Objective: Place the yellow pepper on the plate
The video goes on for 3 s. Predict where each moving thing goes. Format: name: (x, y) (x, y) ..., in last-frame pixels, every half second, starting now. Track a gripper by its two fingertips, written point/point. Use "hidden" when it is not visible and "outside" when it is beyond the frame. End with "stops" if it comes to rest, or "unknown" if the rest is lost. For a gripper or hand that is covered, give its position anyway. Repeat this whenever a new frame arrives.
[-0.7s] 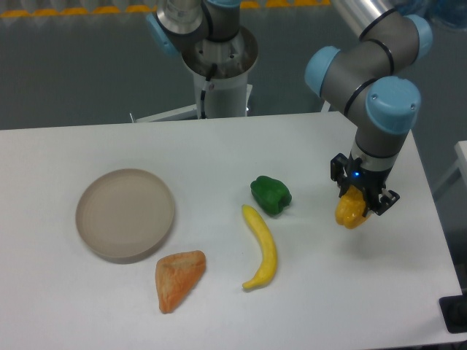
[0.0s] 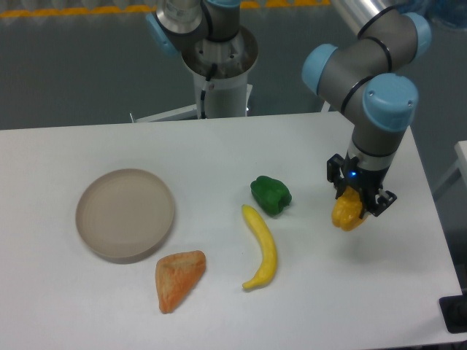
yellow pepper: (348, 210) (287, 227) (186, 227) (138, 211) (142, 214) stops
gripper: (357, 208)/(347, 200) (295, 227)/(286, 219) (192, 226)/(186, 217) (143, 213)/(137, 202) (140, 214)/(126, 189) (142, 219)/(123, 188) (262, 232)/(231, 205)

